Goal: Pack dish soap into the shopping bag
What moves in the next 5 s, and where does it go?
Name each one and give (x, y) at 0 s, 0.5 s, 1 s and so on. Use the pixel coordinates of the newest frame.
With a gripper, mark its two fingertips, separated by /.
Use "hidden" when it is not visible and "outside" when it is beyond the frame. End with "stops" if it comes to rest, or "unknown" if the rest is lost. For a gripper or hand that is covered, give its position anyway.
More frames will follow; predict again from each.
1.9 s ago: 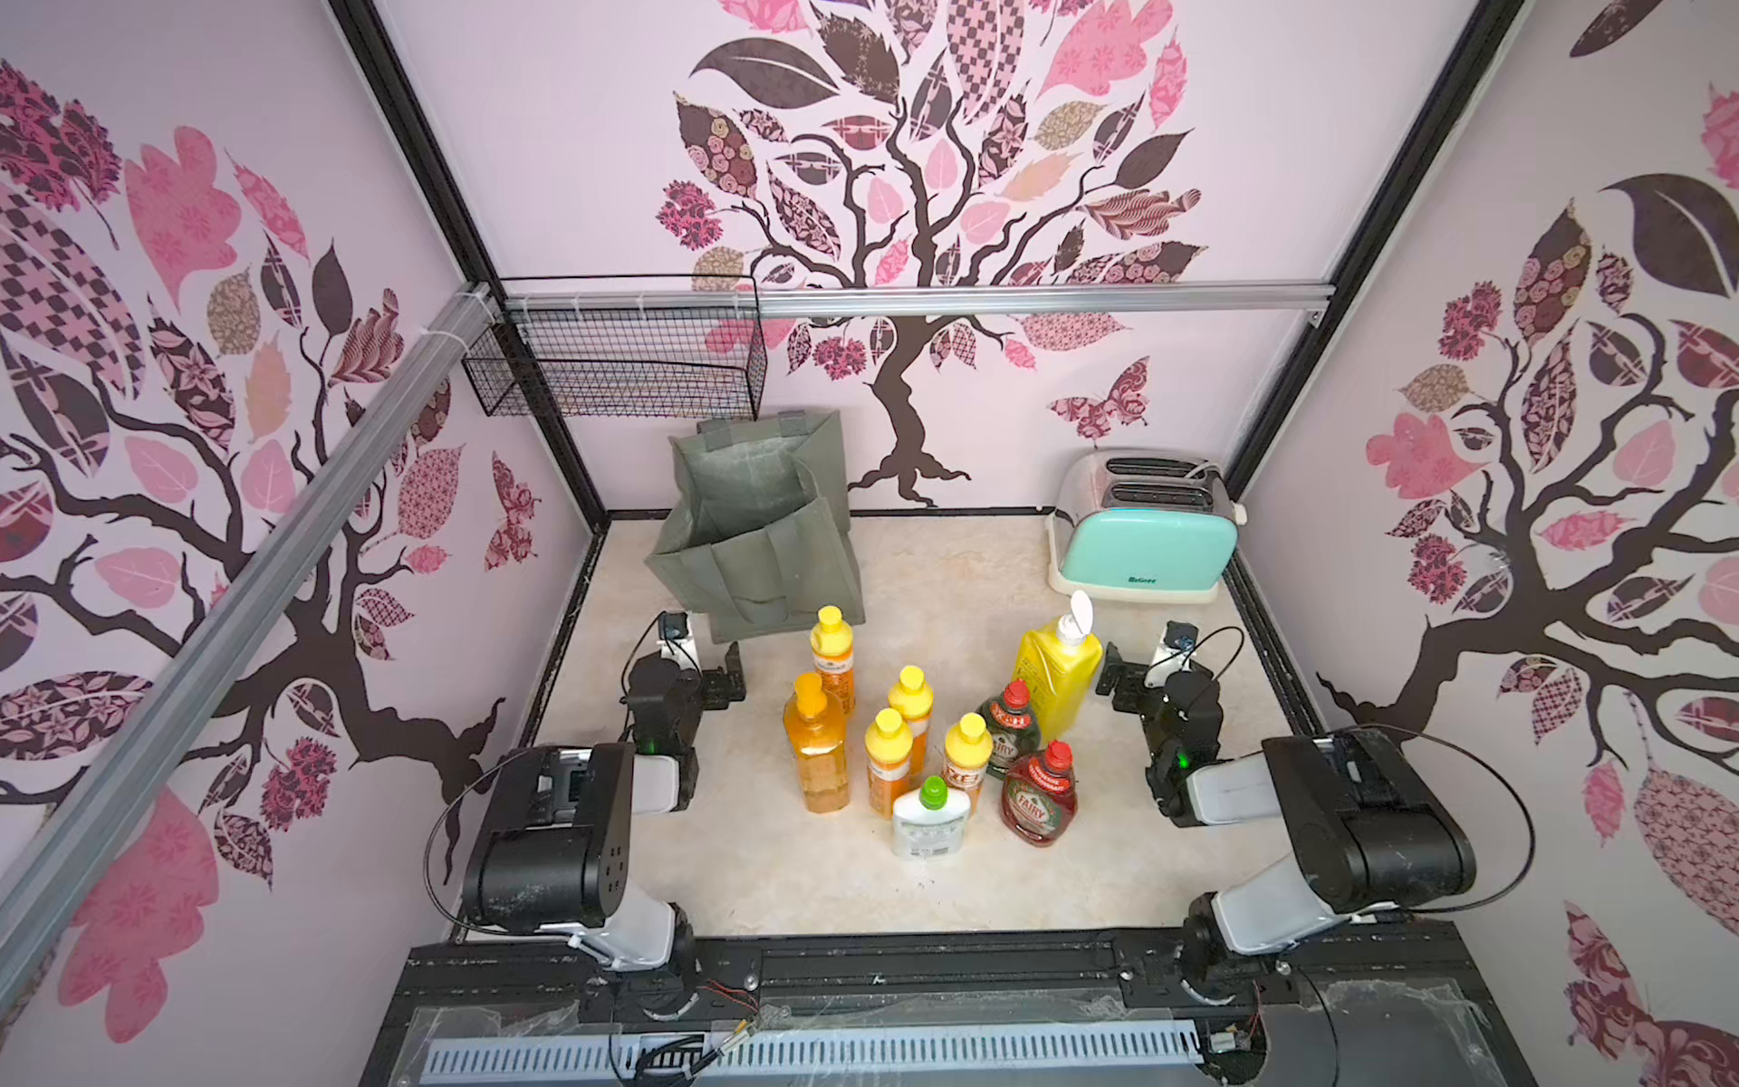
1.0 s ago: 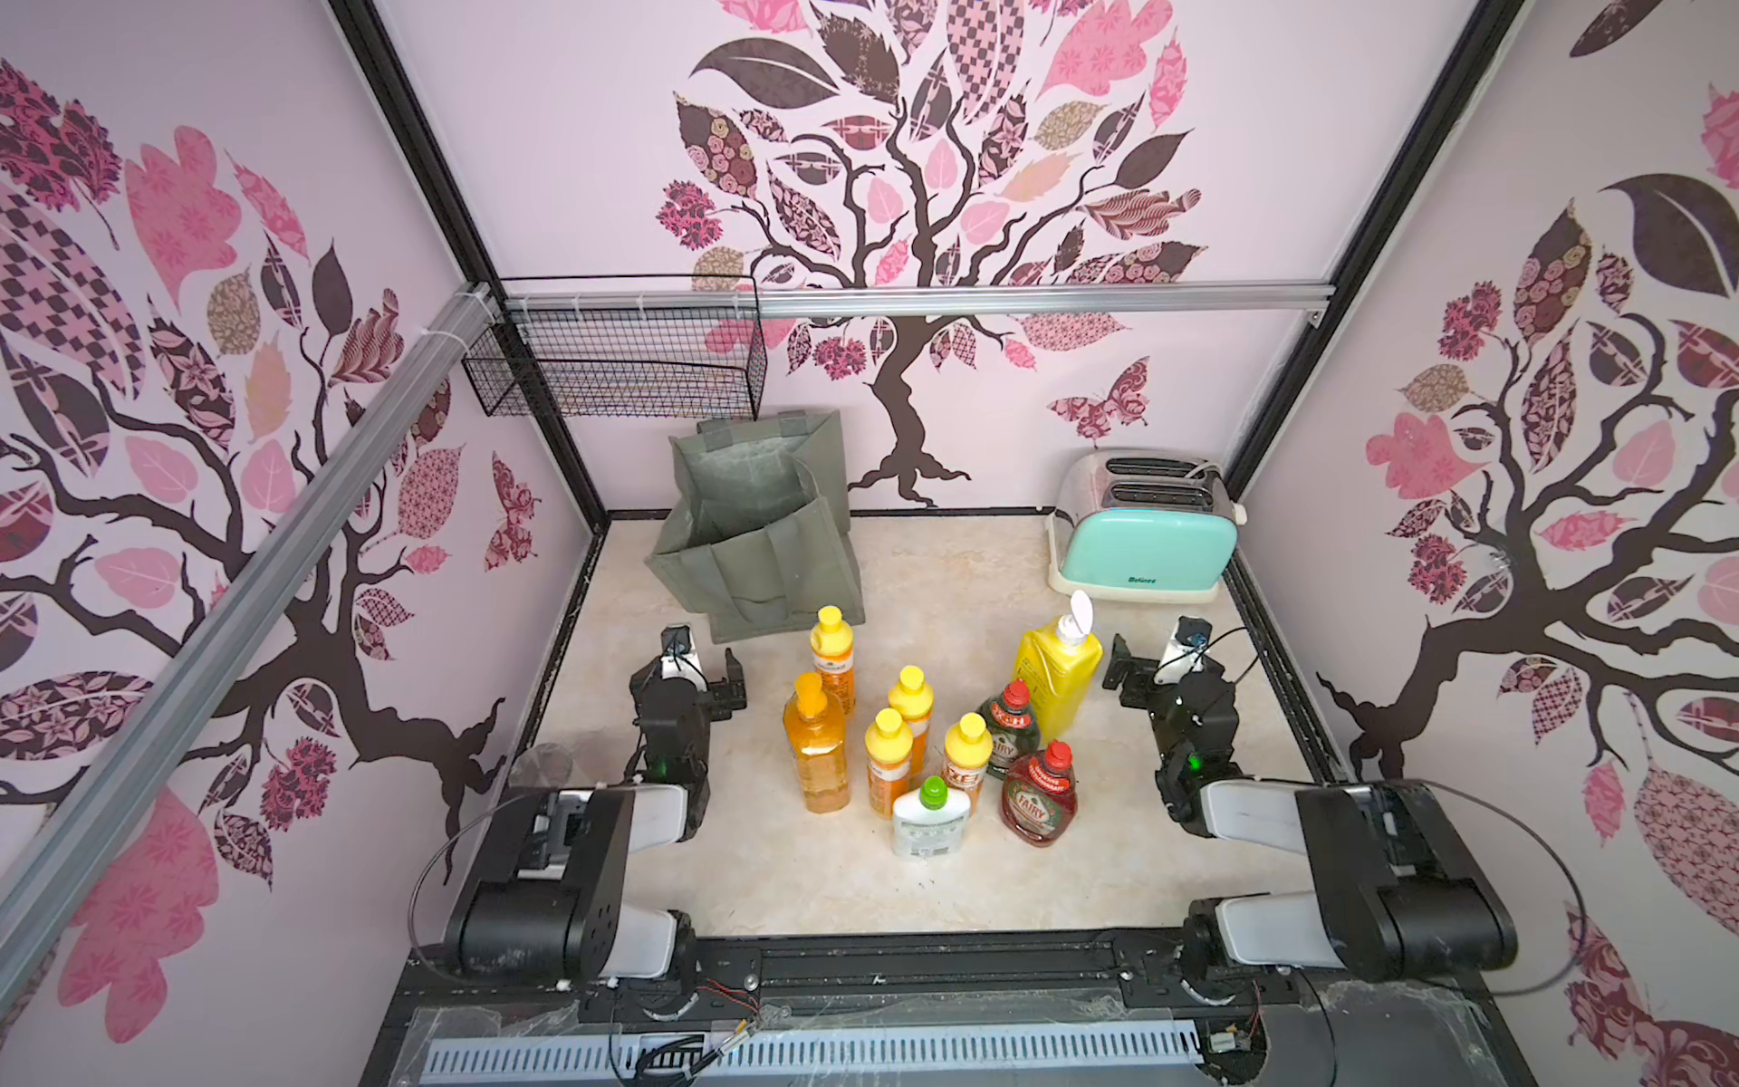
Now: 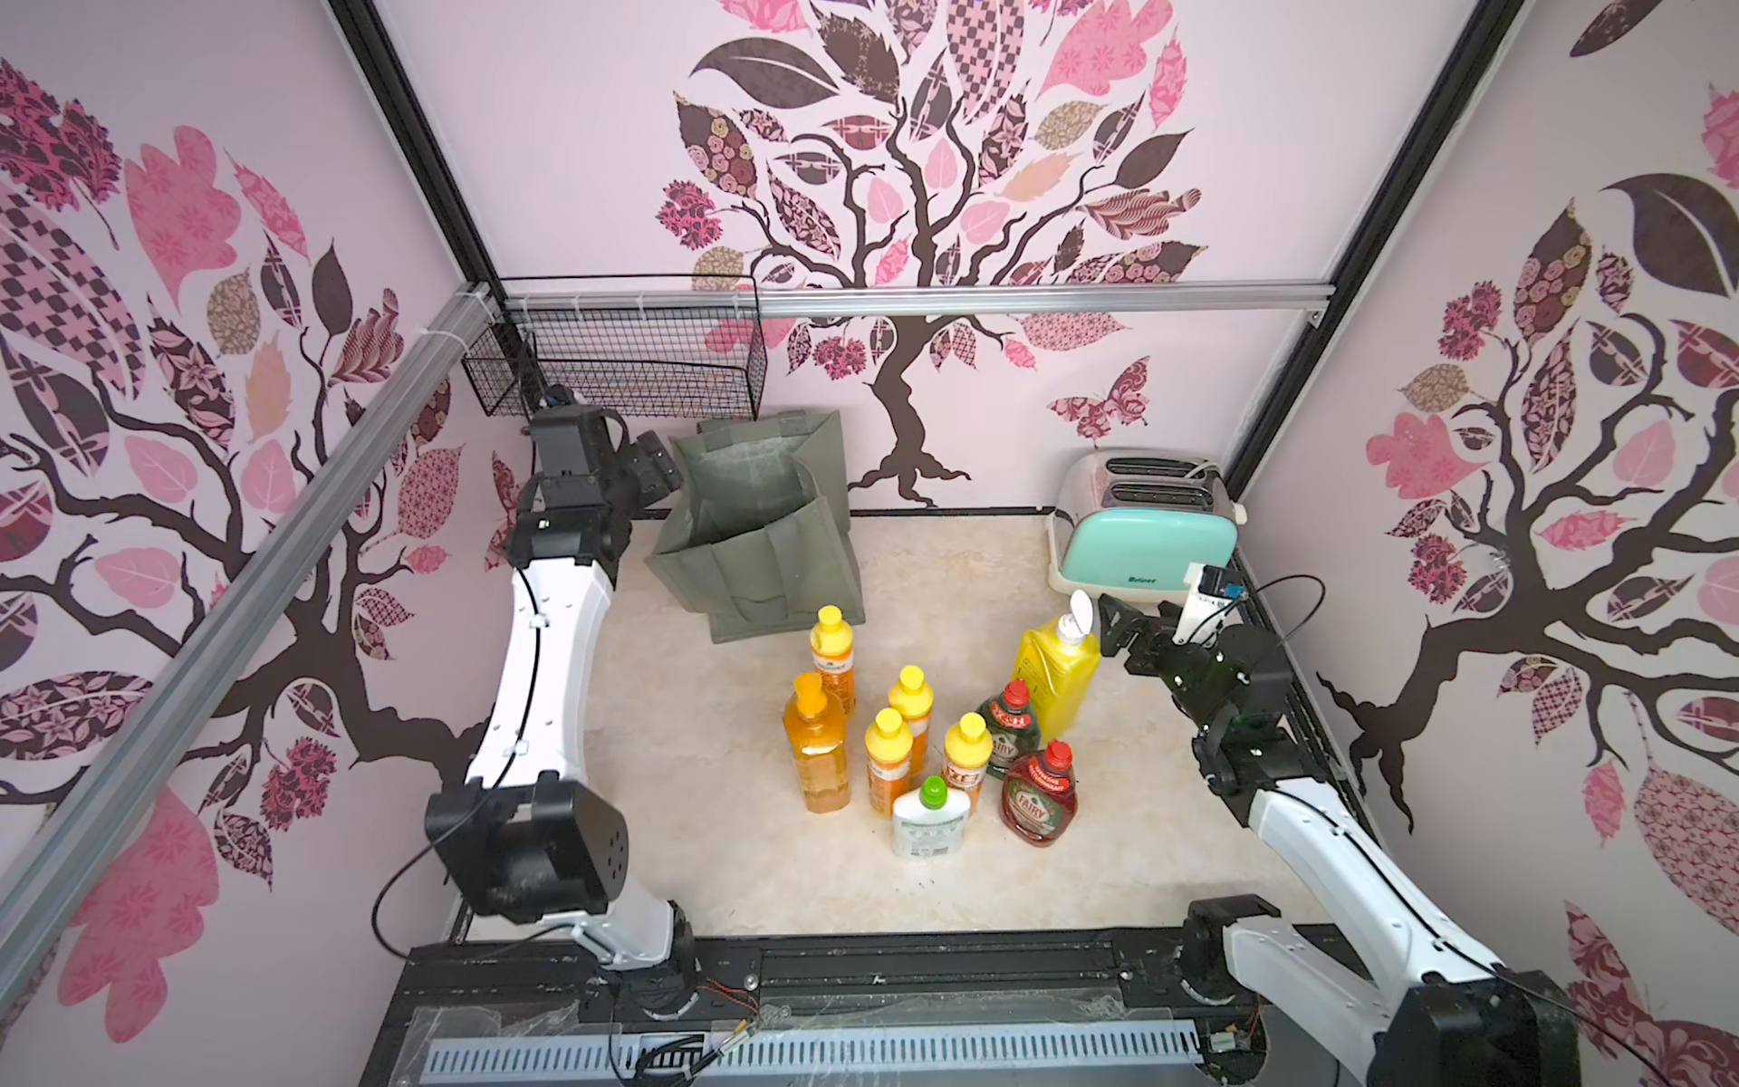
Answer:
green shopping bag: (758, 527) (758, 527) (805, 520) (848, 536) (866, 543) (880, 549) (896, 555) (928, 558) (946, 560) (944, 555) (926, 552)
robot's left gripper: (597, 478)/(656, 448) (646, 524)/(688, 507) (731, 493)/(732, 492) (806, 525)/(808, 524) (845, 538)/(847, 538) (849, 543)/(850, 543) (796, 533)/(798, 533) (789, 502)/(816, 493) (847, 533)/(899, 526) (879, 545)/(881, 545) (819, 524)/(821, 524)
robot's right gripper: (1104, 595)/(1166, 598) (1092, 587)/(1151, 583) (1105, 538)/(1168, 535) (1039, 449)/(1097, 447) (963, 474)/(1022, 462) (954, 514)/(995, 505) (1016, 503)/(1023, 502) (1007, 477)/(1007, 477) (996, 484)/(1019, 481) (1011, 514)/(1021, 513) (1013, 507)/(1017, 507)

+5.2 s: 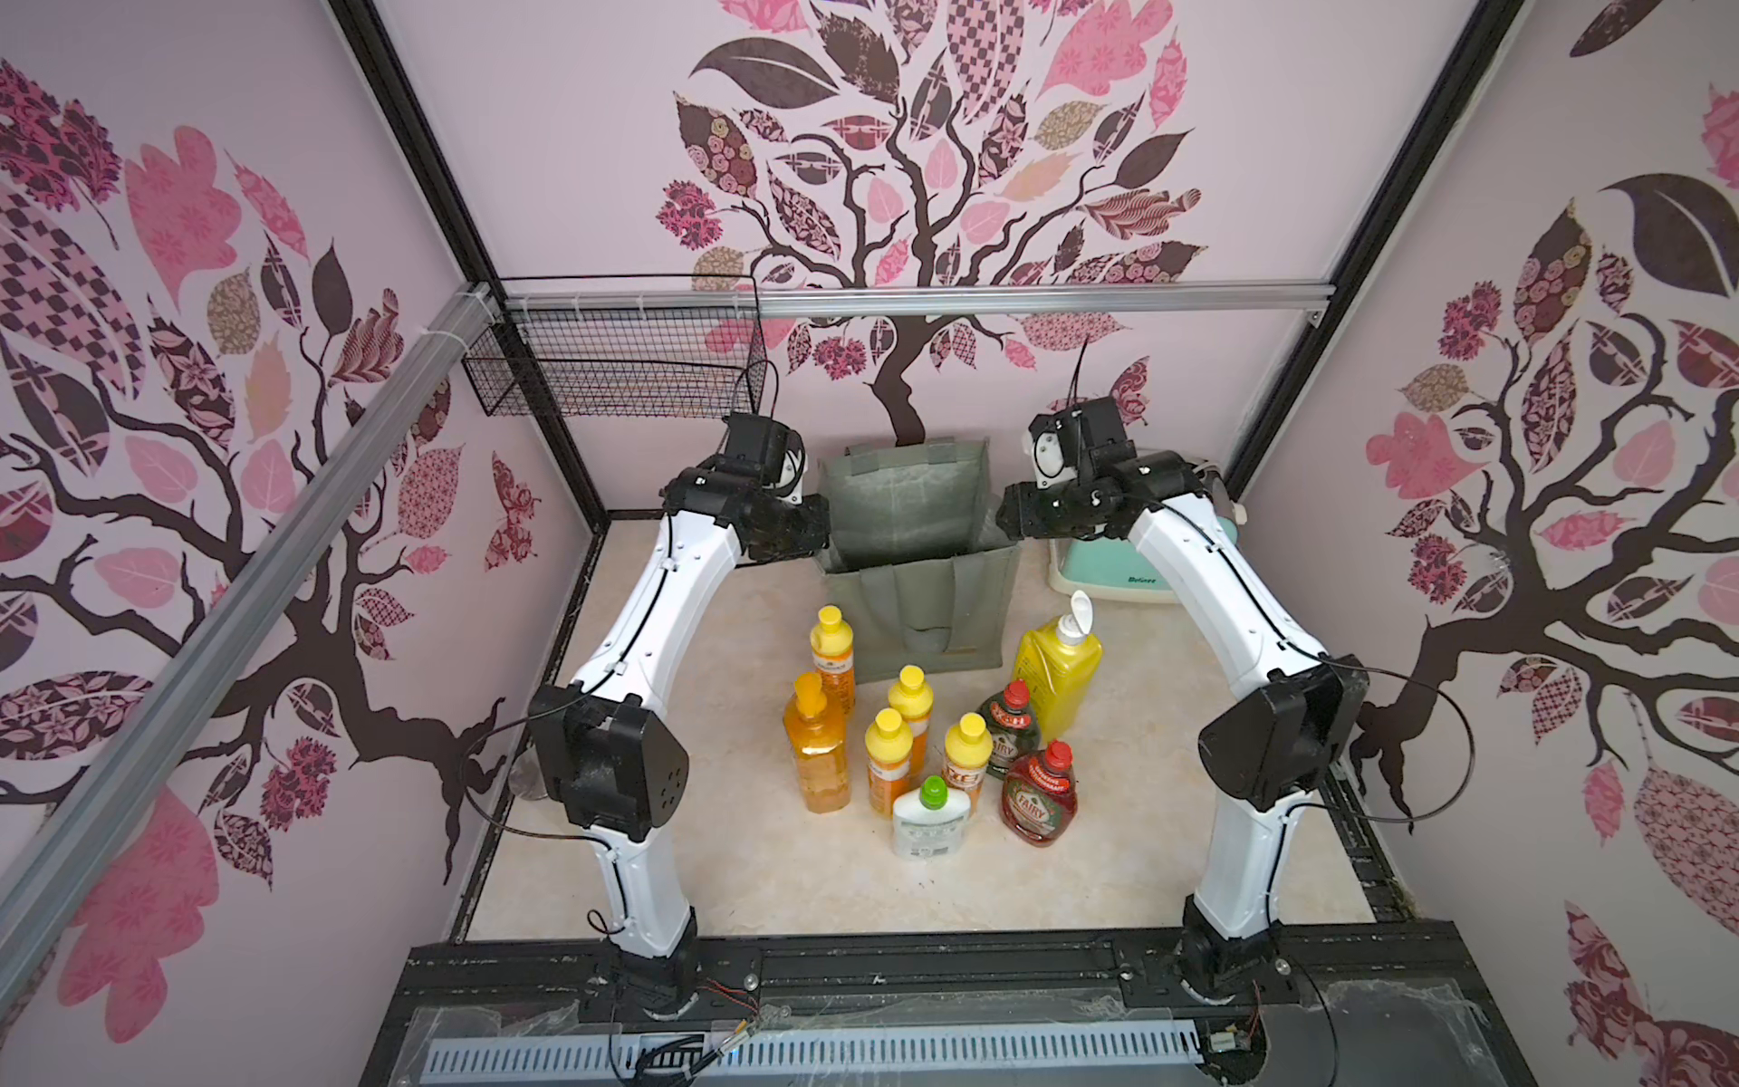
yellow dish soap pump bottle: (1057, 671) (1057, 671) (1054, 671) (1055, 671) (1063, 671) (1103, 639) (1096, 528) (1060, 504) (988, 479) (950, 497) (944, 554)
robot's left gripper: (818, 538)/(820, 538) (818, 535)/(820, 535) (826, 529)/(828, 529) (832, 528)/(834, 528) (836, 534)/(837, 534) (842, 544)/(844, 544) (863, 544)/(864, 544) (869, 547)/(870, 547) (882, 552)/(883, 552) (873, 541)/(875, 542) (873, 535)/(874, 535)
robot's right gripper: (998, 512)/(1031, 508) (1055, 539)/(1116, 528) (1053, 633)/(1107, 621) (1047, 619)/(1076, 612) (1062, 611)/(1087, 606) (1092, 570)/(1119, 563) (1114, 447)/(1145, 437) (1075, 415)/(1102, 402) (999, 366)/(1018, 350) (955, 408)/(971, 397) (946, 499)/(959, 484)

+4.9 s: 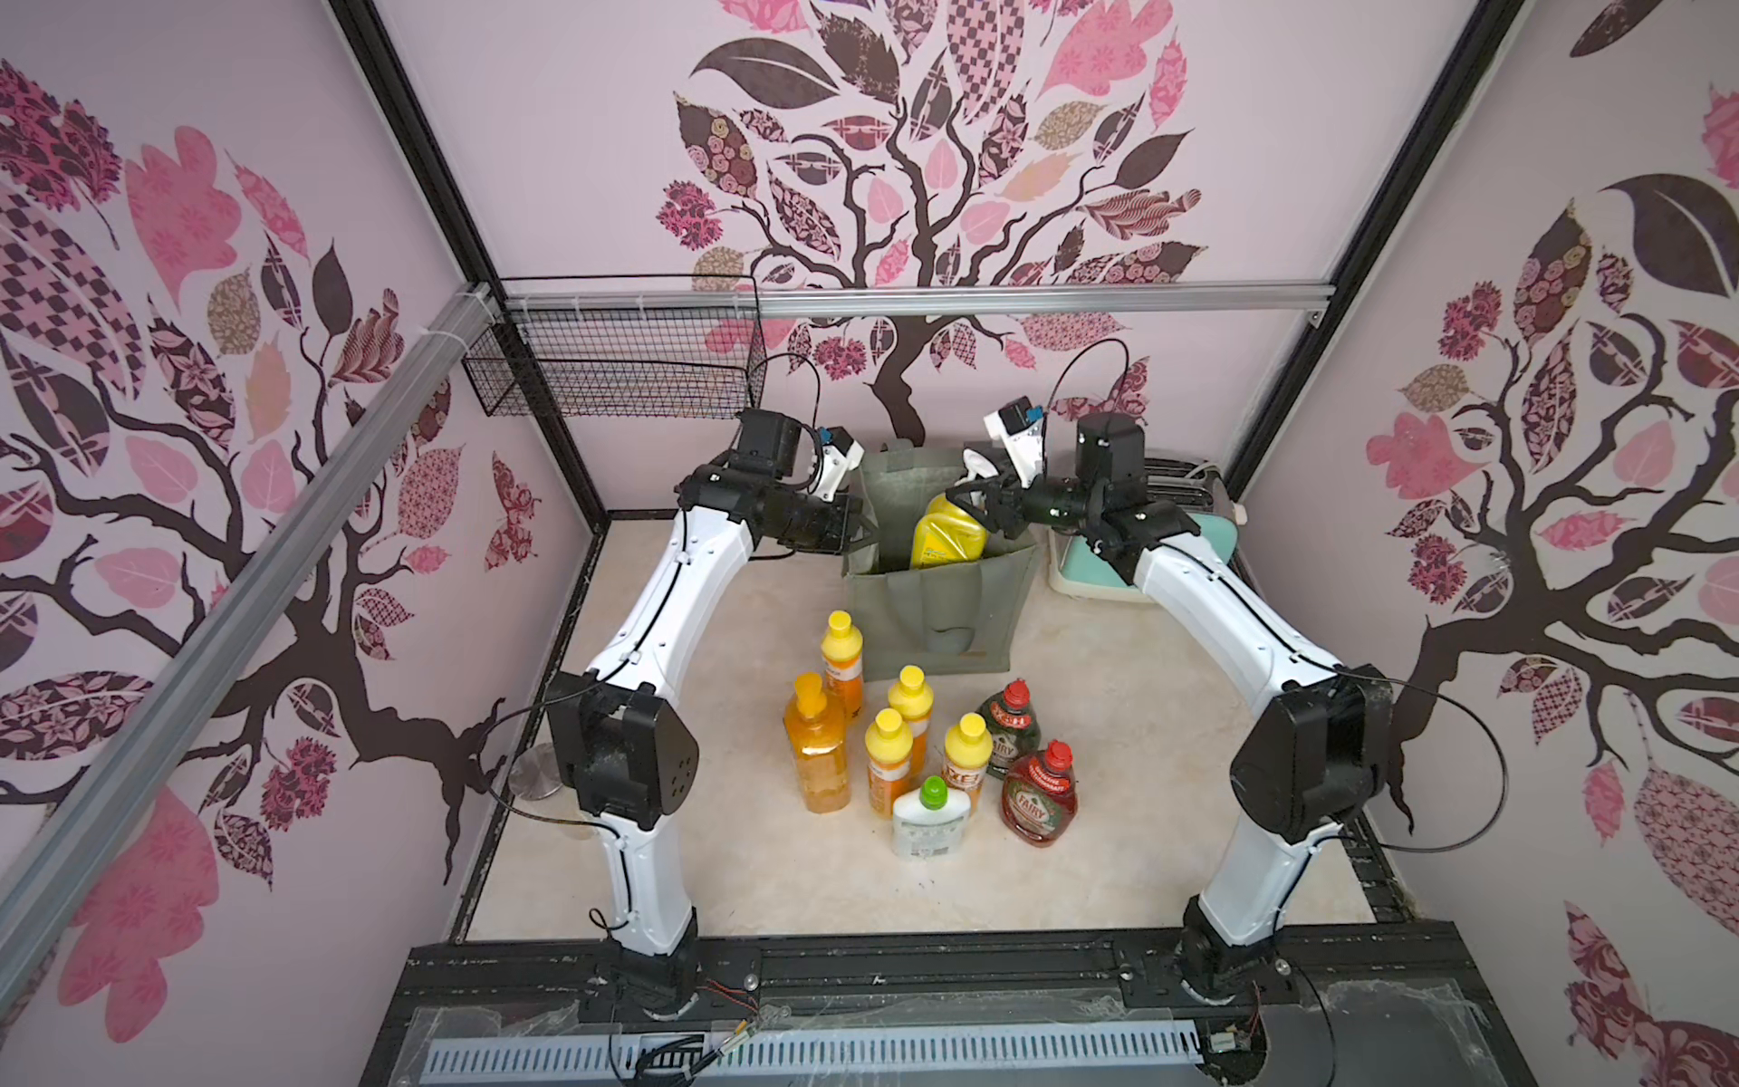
yellow dish soap pump bottle: (945, 549) (933, 571) (922, 580) (927, 580) (932, 579) (931, 579) (930, 579) (929, 579) (930, 578) (941, 574) (965, 568)
robot's left gripper: (872, 534)/(873, 534) (879, 536)/(880, 536) (879, 537)/(880, 537) (867, 539)/(875, 539) (844, 564)/(888, 569) (840, 587)/(885, 590) (880, 588)/(891, 589) (884, 590)/(889, 591) (887, 593)/(892, 594) (887, 595)/(891, 595) (882, 606)/(886, 607)
robot's right gripper: (945, 481)/(958, 467) (919, 506)/(931, 488) (916, 533)/(928, 516) (927, 492)/(976, 440) (971, 489)/(1007, 467) (976, 571)/(998, 563) (956, 541)/(988, 532) (936, 544)/(969, 539) (923, 528)/(958, 523) (929, 525)/(951, 518) (950, 508)/(971, 498)

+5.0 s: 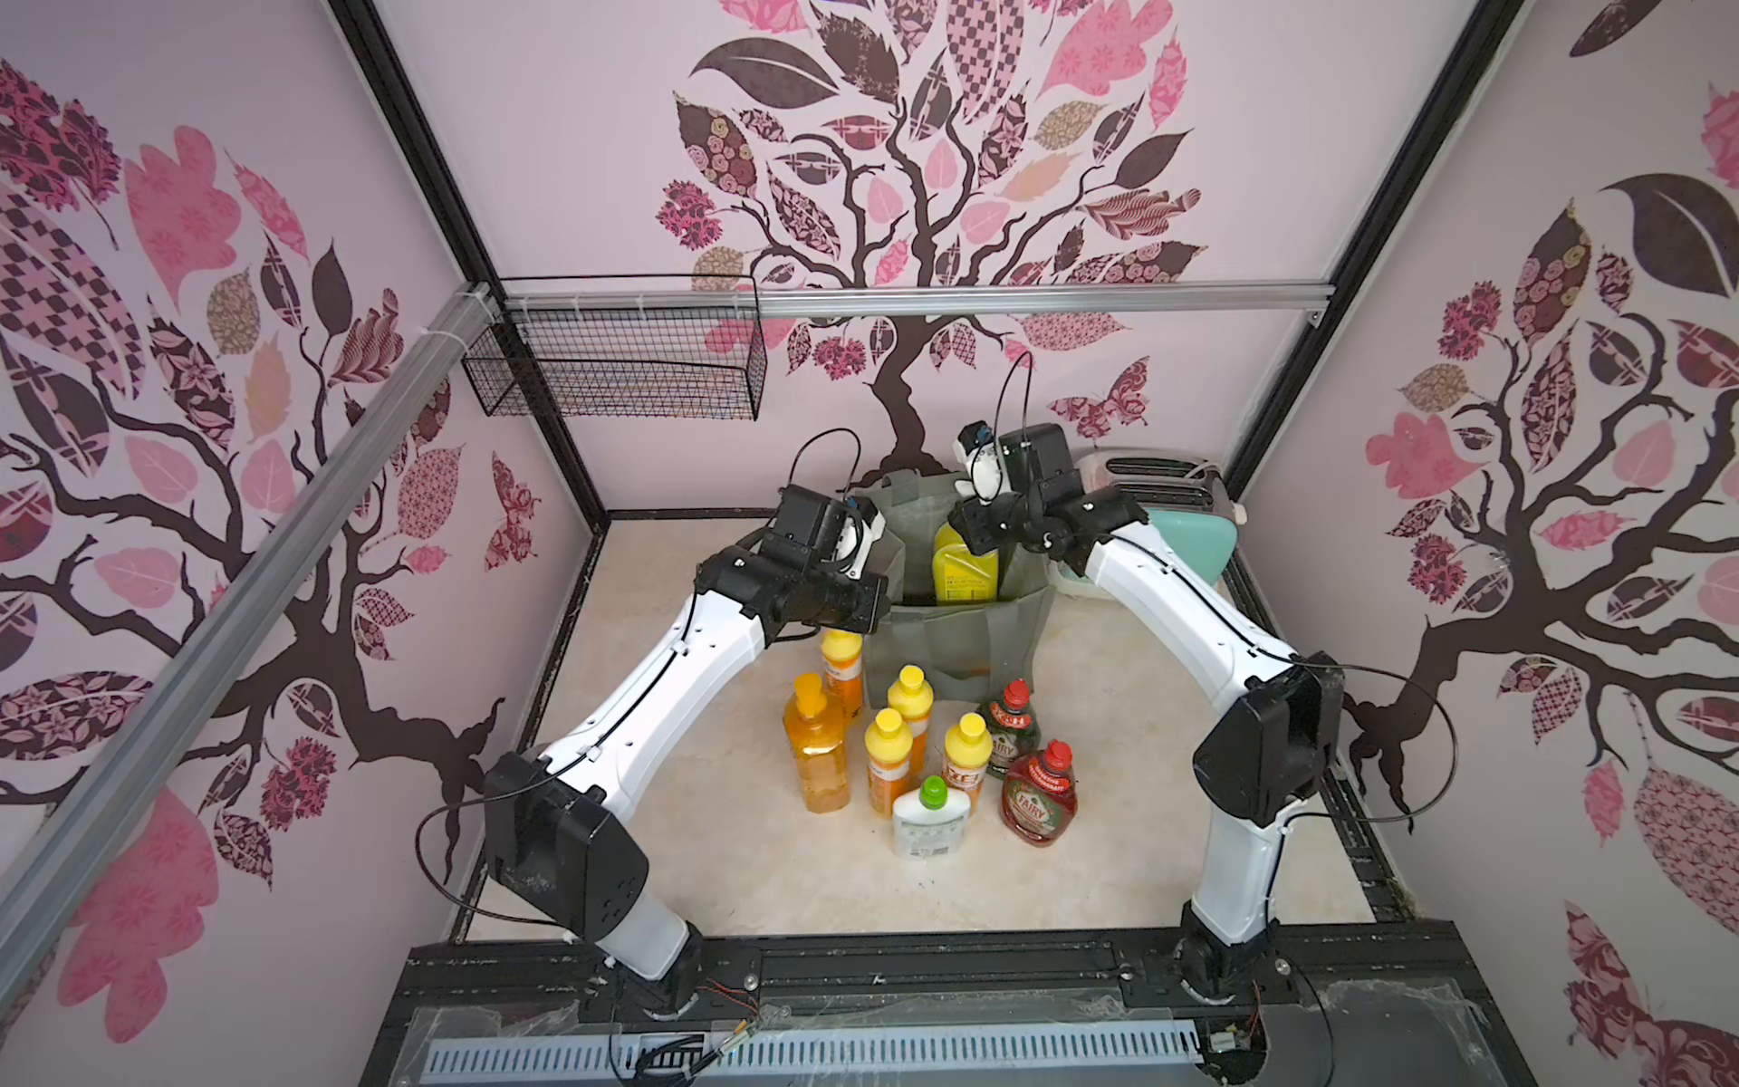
robot's left gripper: (882, 606)/(886, 607) (877, 603)/(881, 604) (849, 582)/(878, 587) (832, 492)/(893, 493) (862, 520)/(890, 520) (839, 509)/(840, 509) (860, 526)/(908, 524) (859, 587)/(907, 589) (817, 553)/(879, 556) (727, 626)/(784, 612) (729, 657)/(772, 643)
robot's right gripper: (950, 508)/(971, 498) (957, 491)/(976, 479) (973, 498)/(991, 487) (976, 442)/(1036, 411) (1015, 497)/(1077, 484) (1045, 532)/(1048, 532) (1054, 545)/(1067, 542) (1052, 543)/(1083, 536) (1035, 566)/(1076, 549) (921, 677)/(946, 636) (863, 722)/(880, 672)

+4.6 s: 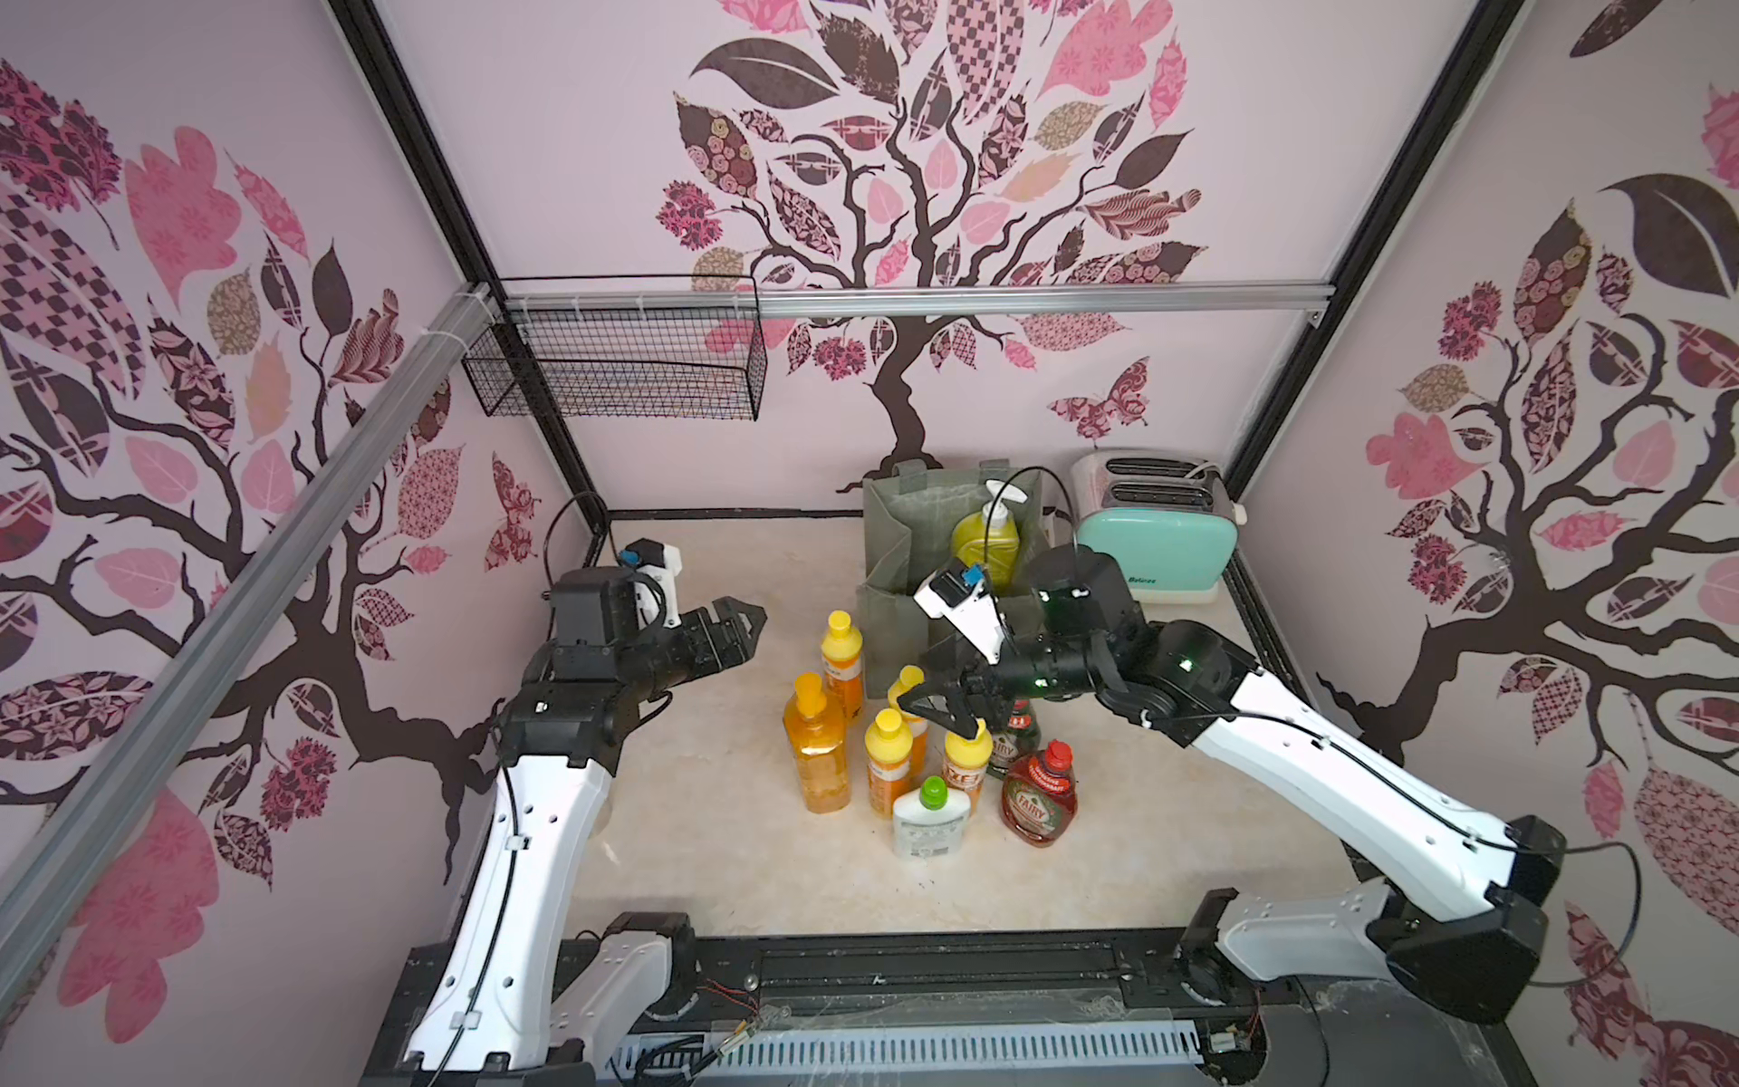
orange dish soap pump bottle: (818, 747) (818, 747) (818, 747) (818, 747) (814, 749) (812, 750) (812, 750) (831, 660) (926, 533) (961, 462) (940, 487)
robot's left gripper: (713, 632)/(768, 615) (734, 669)/(774, 655) (743, 699)/(779, 685) (763, 718)/(796, 706) (764, 717)/(798, 705) (739, 703)/(778, 694) (718, 695)/(760, 686) (730, 683)/(769, 674) (784, 624)/(825, 620) (846, 605)/(889, 607) (883, 608)/(887, 608)
robot's right gripper: (897, 697)/(918, 652) (857, 721)/(873, 670) (815, 710)/(828, 658) (794, 729)/(804, 680) (785, 725)/(794, 686) (785, 714)/(791, 687) (789, 711)/(799, 686) (822, 607)/(835, 575) (933, 459)/(961, 436) (953, 390)/(983, 376) (937, 398)/(965, 390)

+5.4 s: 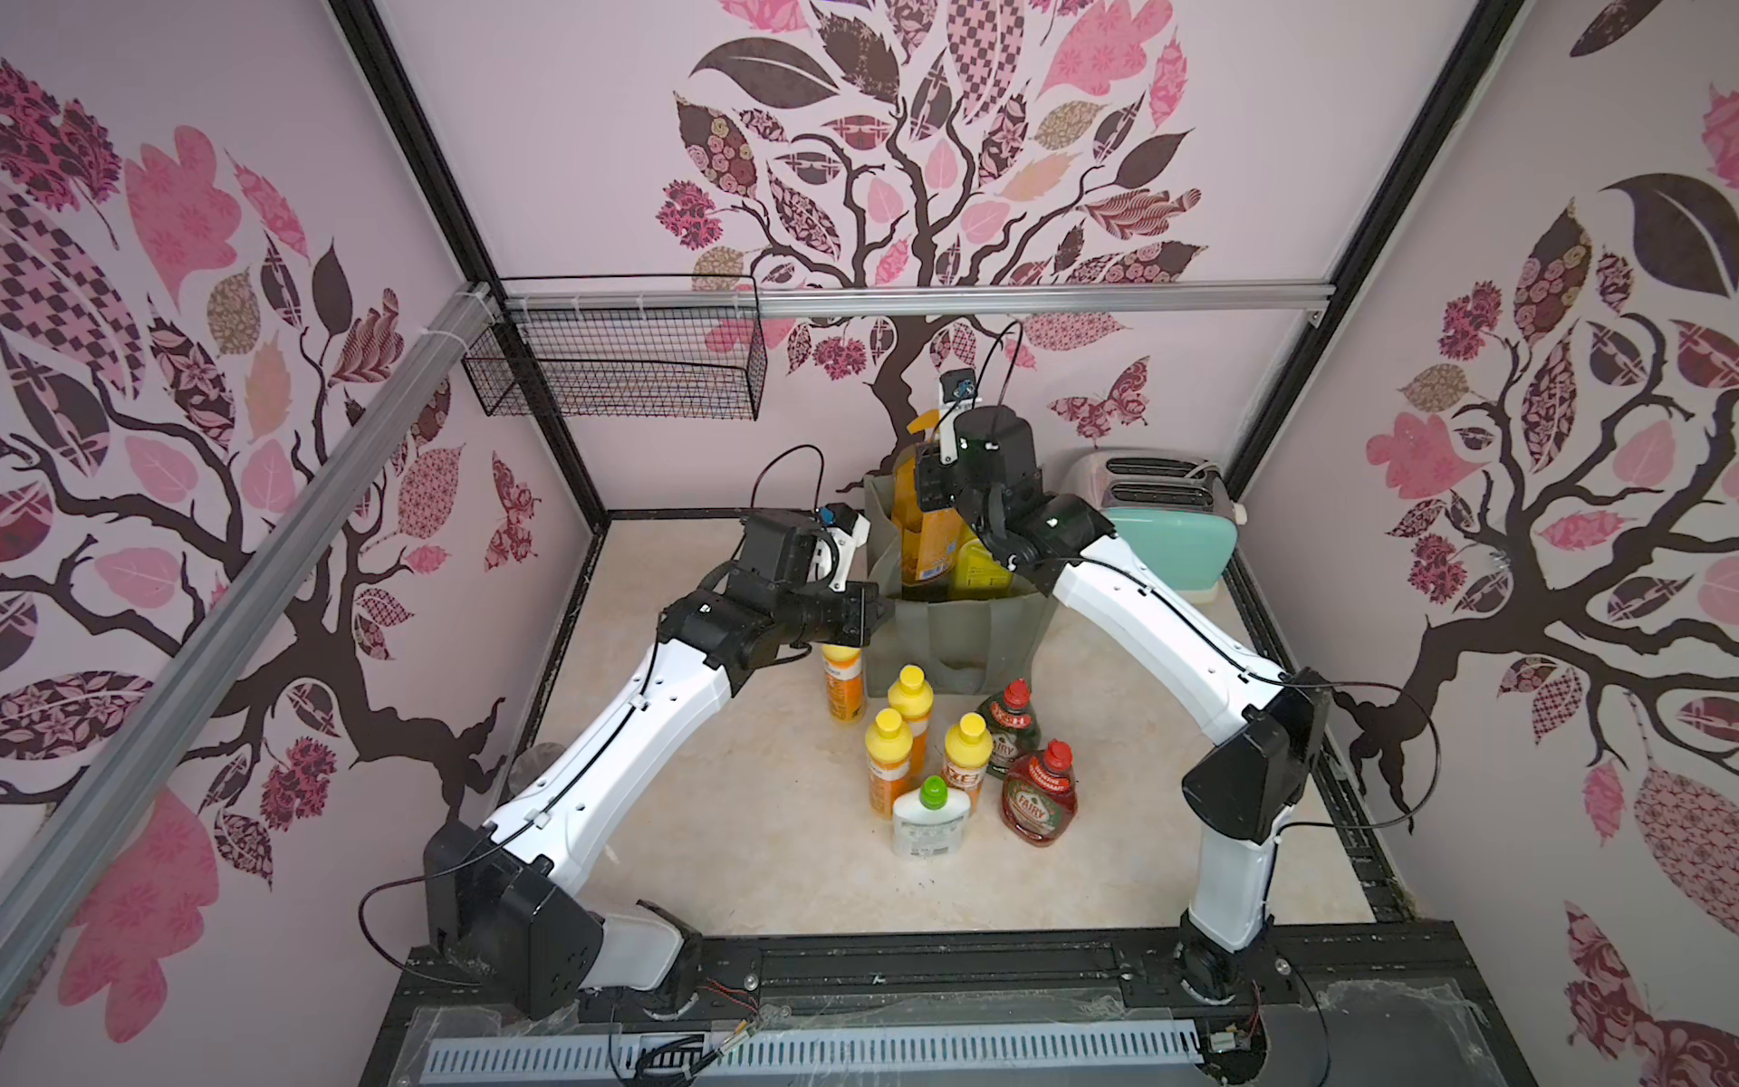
orange dish soap pump bottle: (929, 508) (937, 541) (951, 565) stops
robot's left gripper: (891, 610)/(892, 610) (892, 609)/(894, 609) (884, 596)/(898, 597) (877, 538)/(926, 542) (878, 596)/(901, 597) (884, 642)/(908, 645) (874, 522)/(921, 523) (913, 580)/(923, 580) (901, 587)/(903, 587) (868, 506)/(907, 498) (900, 523)/(901, 522)
robot's right gripper: (924, 434)/(950, 428) (937, 460)/(963, 458) (944, 510)/(968, 509) (956, 457)/(1028, 453) (988, 575)/(1043, 562) (1013, 624)/(1045, 614) (971, 529)/(1013, 516) (944, 525)/(987, 513) (928, 523)/(969, 512) stops

